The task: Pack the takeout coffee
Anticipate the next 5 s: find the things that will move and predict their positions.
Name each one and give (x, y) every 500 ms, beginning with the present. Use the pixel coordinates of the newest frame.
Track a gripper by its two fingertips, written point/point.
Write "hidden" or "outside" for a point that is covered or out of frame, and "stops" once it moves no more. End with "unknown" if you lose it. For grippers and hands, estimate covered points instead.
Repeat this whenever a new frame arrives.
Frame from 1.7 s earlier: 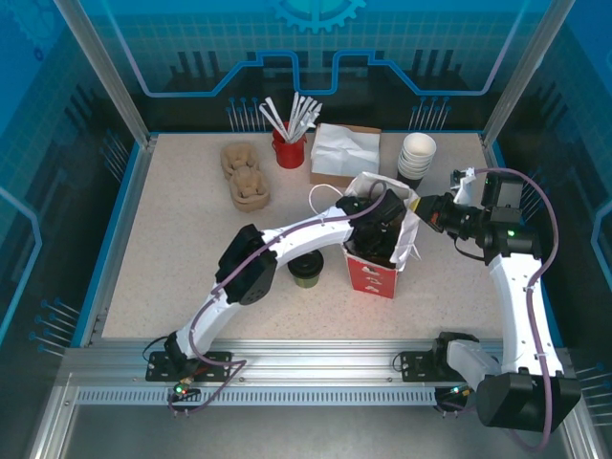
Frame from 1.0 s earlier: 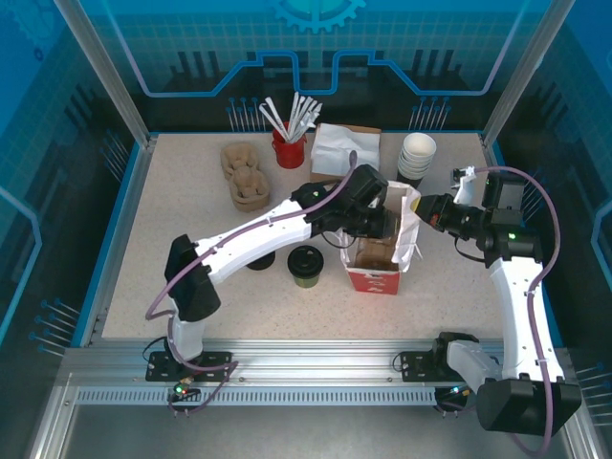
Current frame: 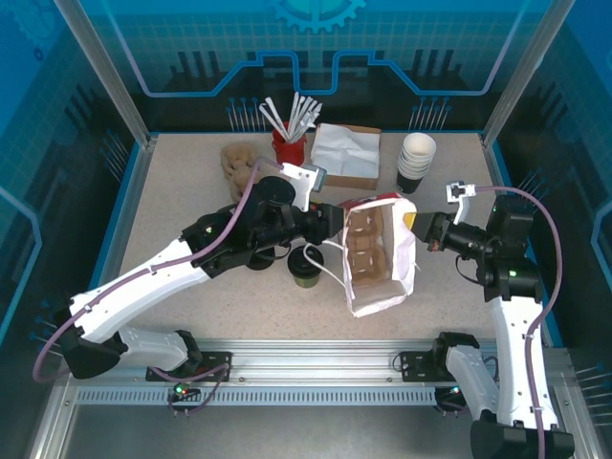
red and white paper bag: (378, 252) (381, 246) (385, 240) (388, 238) (388, 239) (388, 239) (388, 240) (388, 240) (391, 240) stops
brown pulp cup carrier: (367, 247) (374, 246) (381, 244) (385, 246) (385, 247) (384, 249) stops
green coffee cup with black lid: (306, 267) (306, 267) (306, 267) (306, 267) (306, 267) (306, 267) (306, 267) (306, 267) (306, 265) (307, 255) (306, 242)
robot's left gripper: (332, 208)/(345, 212) (316, 203)/(332, 207) (290, 237)/(317, 244) (290, 254)/(318, 265) (291, 253)/(317, 265) (291, 254)/(317, 265) (291, 256)/(318, 266) (293, 258)/(319, 266) (294, 258)/(317, 265) (292, 241)/(316, 247) (287, 229)/(311, 235)
robot's right gripper: (406, 216)/(407, 216) (414, 209)/(415, 209) (416, 205)/(417, 206) (424, 205)/(425, 206) (424, 206)/(425, 207) (424, 207)/(424, 207) (423, 207)/(423, 208) (423, 207)/(424, 208) (423, 207)/(424, 208) (429, 181)/(439, 186) (400, 165)/(412, 161)

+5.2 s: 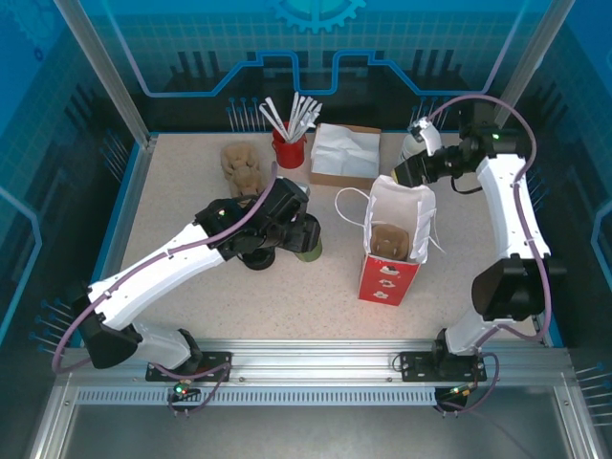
red and white paper bag: (394, 240) (394, 240) (394, 238) (378, 226) (359, 225) (339, 224) (320, 225) (310, 233) (306, 238) (303, 236) (301, 236)
brown pulp cup carrier: (387, 252) (387, 252) (387, 251) (374, 236) (358, 237) (339, 236) (321, 236) (312, 243) (309, 248) (306, 245) (303, 244)
green coffee cup with black lid: (306, 238) (309, 238) (309, 238) (307, 229) (297, 213) (297, 204) (308, 203) (313, 199) (309, 204) (308, 214) (311, 217)
robot's left gripper: (288, 228)/(312, 234) (291, 227)/(314, 235) (290, 227)/(314, 234) (286, 219)/(310, 227) (270, 204)/(295, 212) (271, 195)/(295, 204) (285, 191)/(309, 200) (295, 189)/(319, 198) (293, 200)/(316, 208) (286, 203)/(309, 211) (296, 210)/(319, 219)
robot's right gripper: (392, 175)/(404, 169) (396, 189)/(407, 181) (402, 187)/(404, 186) (390, 178)/(390, 178) (370, 180)/(370, 180) (353, 179)/(354, 179) (338, 173)/(338, 172) (332, 182)/(333, 182) (333, 191)/(333, 191) (328, 192)/(329, 191) (322, 194)/(323, 193)

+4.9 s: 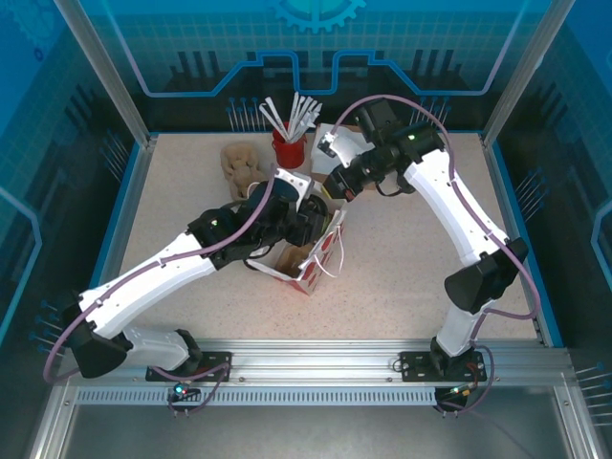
red and white paper bag: (301, 236) (298, 236) (300, 236) (310, 234) (313, 231) stops
brown pulp cup carrier: (303, 245) (300, 243) (302, 241) (312, 238) stops
green coffee cup with black lid: (312, 216) (309, 221) (312, 223) (323, 221) stops
robot's left gripper: (295, 209)/(317, 219) (294, 210)/(316, 219) (297, 216)/(319, 225) (309, 210)/(330, 220) (315, 207)/(337, 216) (306, 205)/(329, 212) (305, 203)/(328, 210) (305, 204)/(327, 209) stops
robot's right gripper: (324, 193)/(324, 192) (323, 200)/(324, 199) (325, 200)/(326, 200) (342, 200)/(343, 199) (338, 190)/(338, 189) (329, 190)/(329, 189) stops

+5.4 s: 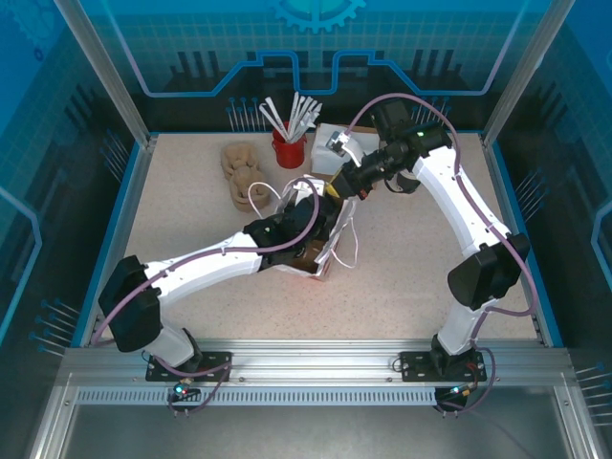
red and white paper bag: (312, 229) (309, 231) (303, 231) (305, 233) (308, 235) (313, 236) (317, 235) (321, 235) stops
robot's left gripper: (306, 209)/(329, 213) (301, 216)/(323, 221) (301, 218)/(323, 223) (304, 220)/(326, 225) (312, 225)/(333, 230) (317, 225)/(338, 230) (323, 224)/(343, 229) (327, 223)/(347, 228) stops
robot's right gripper: (328, 191)/(328, 190) (326, 191)/(327, 191) (328, 194)/(328, 193) (329, 196)/(329, 195) (336, 196)/(336, 195) (343, 191)/(343, 190) (347, 188)/(353, 185) (369, 165)/(382, 162) (387, 173)/(400, 177) (383, 184)/(396, 192) (370, 193)/(382, 203)

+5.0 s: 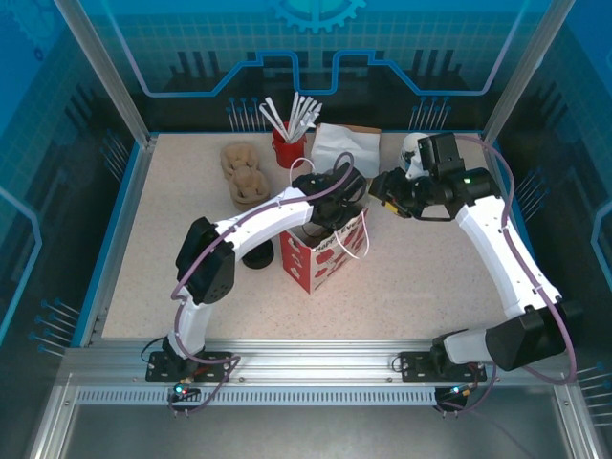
red and white paper bag: (323, 235) (327, 234) (327, 235) (329, 235) (331, 235) (332, 235) (331, 236) (330, 243) (331, 250) stops
brown pulp cup carrier: hidden hidden (327, 246) (329, 246) (333, 246) (334, 246) (332, 245) (328, 252) (326, 262) stops
green coffee cup with black lid: hidden hidden (336, 230) (338, 230) (341, 230) (341, 230) (336, 229) (328, 235) (321, 241) stops
robot's left gripper: (330, 223)/(350, 229) (330, 221)/(355, 226) (325, 226)/(353, 230) (326, 228)/(354, 231) (327, 221)/(357, 222) (328, 216)/(358, 217) (321, 191)/(351, 189) (280, 176)/(311, 170) (258, 176)/(289, 168) (257, 169)/(287, 160) (255, 167)/(285, 156)
robot's right gripper: (370, 193)/(382, 203) (366, 195)/(378, 206) (363, 200)/(376, 211) (364, 204)/(375, 212) (370, 204)/(376, 208) (374, 205)/(375, 205) (374, 203)/(374, 203) (360, 205)/(361, 205) (357, 214)/(358, 214) (357, 214)/(357, 214) (349, 206)/(350, 206)

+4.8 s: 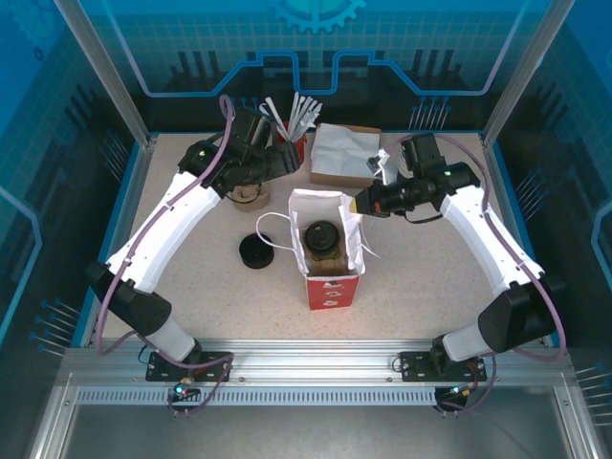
white paper-wrapped straw: (281, 123) (281, 123) (281, 123) (281, 123) (281, 123) (281, 123) (281, 123) (281, 119) (280, 115) (280, 111) (278, 103)
robot's left gripper: (260, 169)/(290, 159) (251, 156)/(279, 144) (255, 126)/(281, 116) (270, 128)/(292, 120) (269, 118)/(290, 110) (247, 114)/(265, 105) (254, 116)/(266, 109) (260, 113)/(264, 111) (260, 104)/(262, 103) (260, 76)/(262, 75) (255, 57)/(258, 57)
robot's right gripper: (352, 209)/(352, 209) (346, 200)/(350, 201) (373, 159)/(380, 163) (384, 145)/(391, 149) (389, 159)/(396, 163) (390, 163)/(397, 167) (387, 164)/(394, 168) (388, 167)/(395, 170) (389, 167)/(395, 170) (391, 165)/(398, 169) (394, 164)/(401, 167)

